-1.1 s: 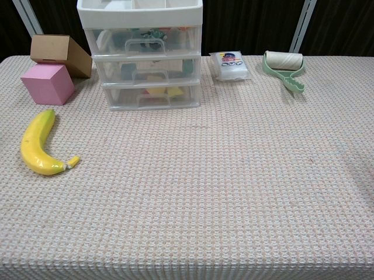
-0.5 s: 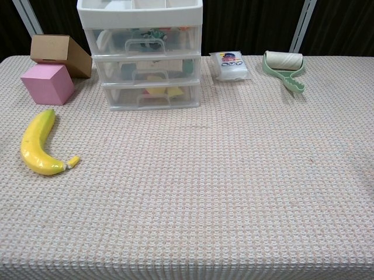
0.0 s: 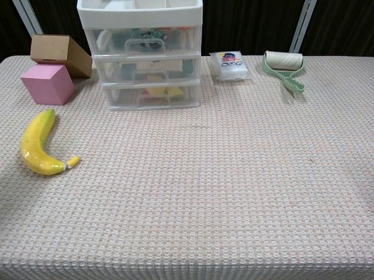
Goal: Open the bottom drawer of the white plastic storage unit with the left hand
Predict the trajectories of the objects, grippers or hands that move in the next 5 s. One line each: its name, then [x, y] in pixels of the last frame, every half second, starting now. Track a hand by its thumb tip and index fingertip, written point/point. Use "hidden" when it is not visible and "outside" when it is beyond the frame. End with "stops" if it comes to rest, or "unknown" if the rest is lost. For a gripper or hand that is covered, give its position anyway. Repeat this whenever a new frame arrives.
clear plastic bottom drawer: [153, 93] [153, 93] [153, 93] [153, 93] [153, 92] [154, 91] [155, 97] [157, 104] [157, 104] [157, 105] [158, 108]
yellow cube: [155, 86] [155, 86] [155, 86] [155, 86] [156, 85] [157, 84] [158, 90] [160, 98] [160, 99] [160, 100] [161, 104]
left robot hand: outside [103, 108]/[119, 99] [147, 120]/[151, 111] [162, 111]/[164, 103] [167, 100]/[165, 94] [169, 97]/[163, 96] [170, 105]/[160, 104] [172, 118]/[161, 116] [167, 106]/[172, 101] [157, 105]/[170, 97] [147, 121]/[159, 113]

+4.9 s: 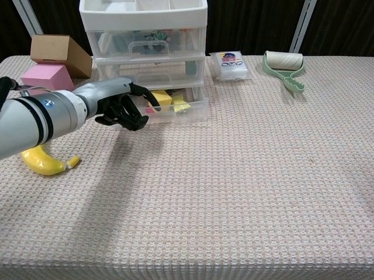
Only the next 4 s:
clear plastic bottom drawer: [158, 106] [160, 116] [161, 122] stops
yellow cube: [160, 101] [163, 116] [165, 124] [165, 123] [165, 123] [166, 120] [177, 119] [189, 169] [189, 179]
left robot hand: [147, 118]/[158, 109] [147, 133]/[162, 127] [146, 135]/[168, 114] [151, 127]/[173, 107] [156, 127]/[177, 109] [156, 126]/[175, 110] [168, 124]/[187, 108] [162, 144]/[189, 113] [136, 108]/[171, 50]

